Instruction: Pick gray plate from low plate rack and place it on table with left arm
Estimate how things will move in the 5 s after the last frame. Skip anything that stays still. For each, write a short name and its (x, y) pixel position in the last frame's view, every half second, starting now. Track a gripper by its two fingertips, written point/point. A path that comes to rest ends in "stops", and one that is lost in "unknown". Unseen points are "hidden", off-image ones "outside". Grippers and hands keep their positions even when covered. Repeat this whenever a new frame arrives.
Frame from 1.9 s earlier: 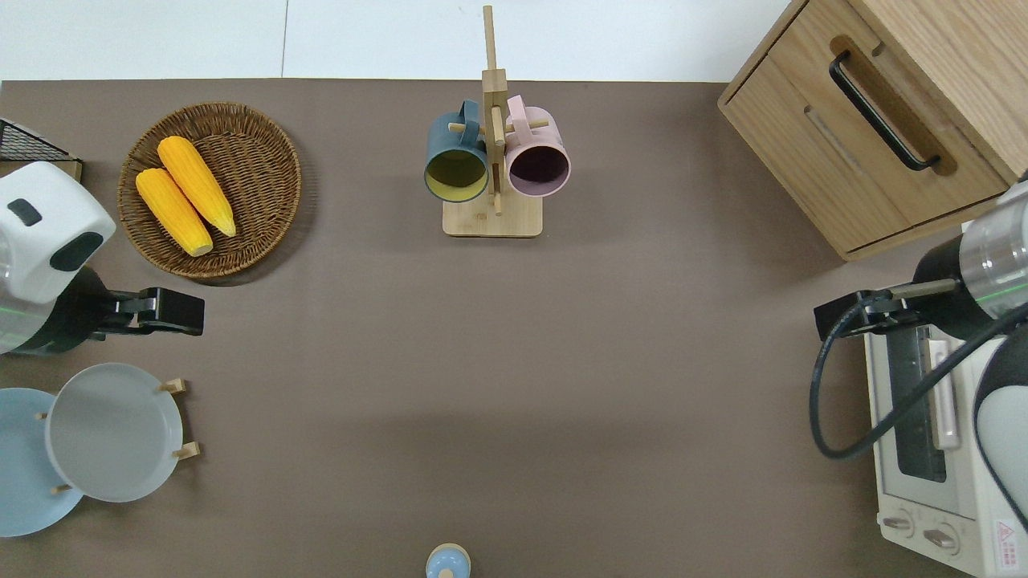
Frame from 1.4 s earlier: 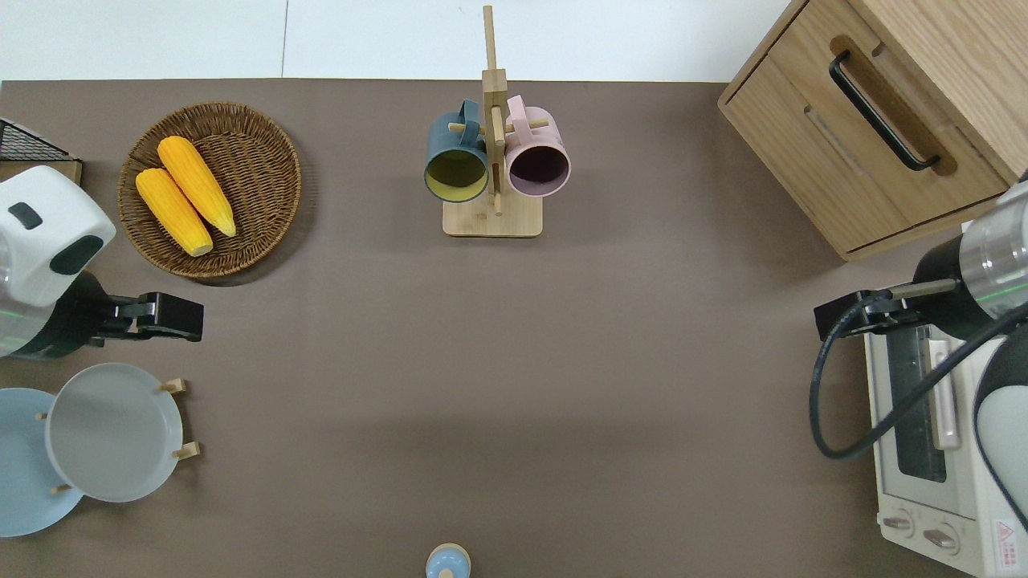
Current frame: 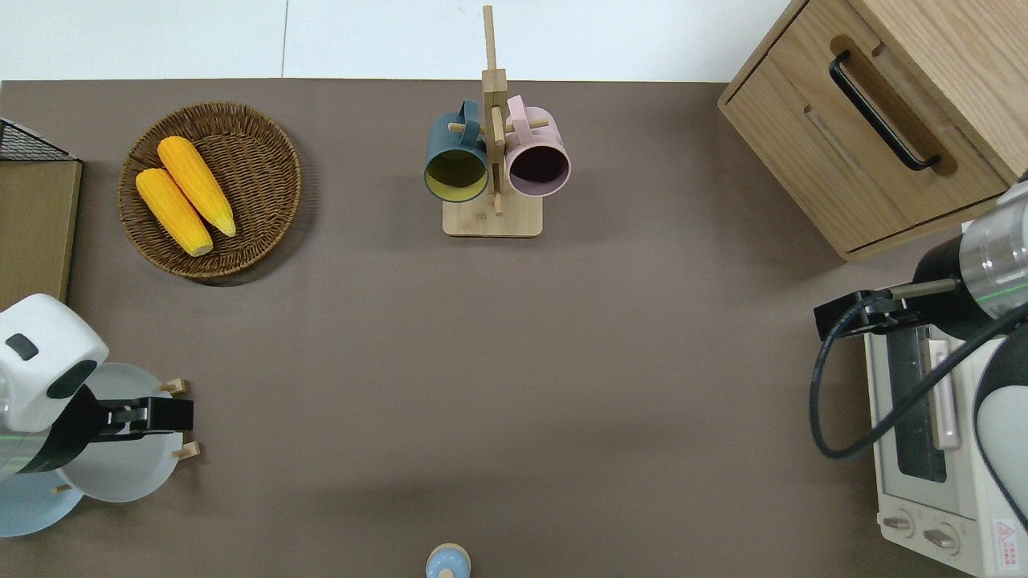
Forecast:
gray plate: (116, 432) (116, 432) (116, 432) (116, 432) (116, 432) (116, 432) (114, 431) (106, 431) (79, 434) (58, 433) (114, 425)
robot's left gripper: (184, 421)/(96, 432) (131, 413)/(42, 430) (90, 414)/(0, 436) (93, 420)/(8, 441) (101, 427)/(19, 445) (119, 427)/(42, 443) (90, 433)/(62, 438) (81, 432)/(73, 434) (45, 436)/(36, 438) (14, 433)/(3, 435) (73, 423)/(65, 425)

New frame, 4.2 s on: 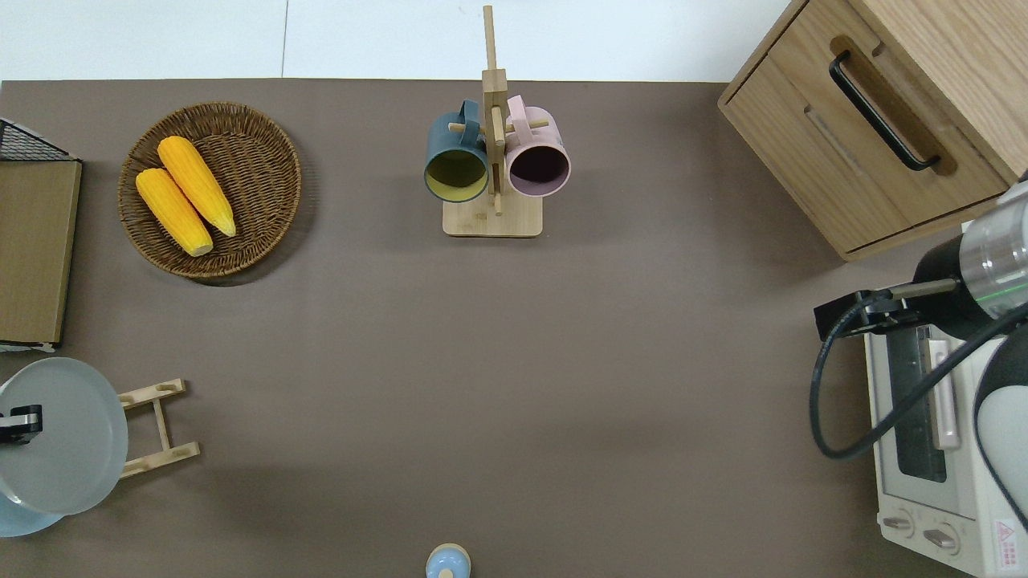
gray plate: (58, 437) (63, 430) (148, 421) (222, 415) (256, 418) (280, 420) (288, 423) (294, 425) (297, 424) (300, 423) (304, 420)
robot's left gripper: (25, 437)/(15, 439) (30, 430)/(20, 432) (107, 419)/(99, 420) (192, 409)/(186, 409) (229, 411)/(224, 411) (252, 416)/(247, 416) (265, 422)/(261, 422) (267, 421)/(262, 422) (274, 419)/(264, 420) (276, 415)/(246, 417) (264, 411)/(229, 413)

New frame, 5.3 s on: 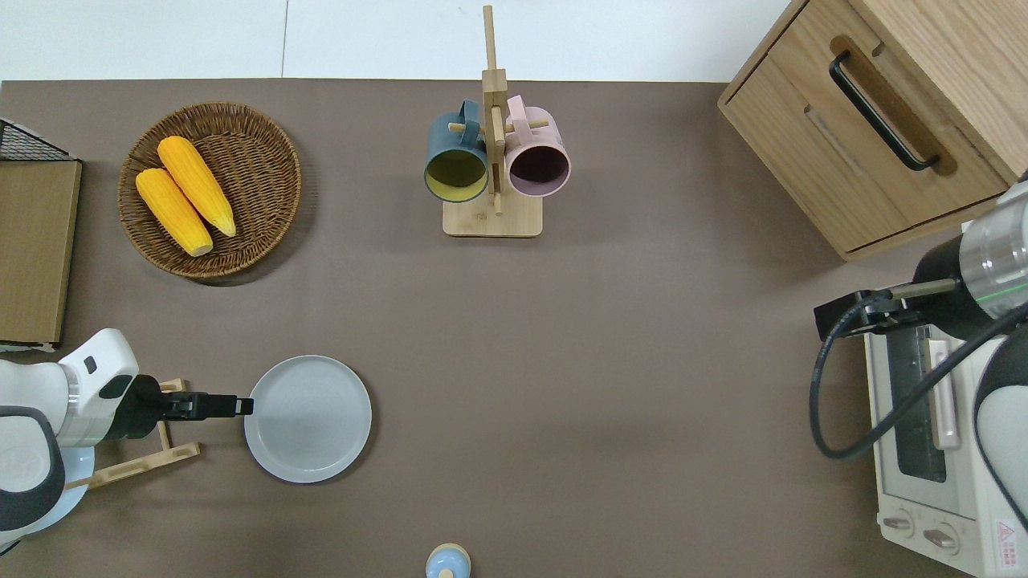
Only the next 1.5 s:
robot's left gripper: (250, 406)/(210, 407) (225, 387)/(167, 391) (168, 373)/(93, 376) (149, 359)/(63, 356)

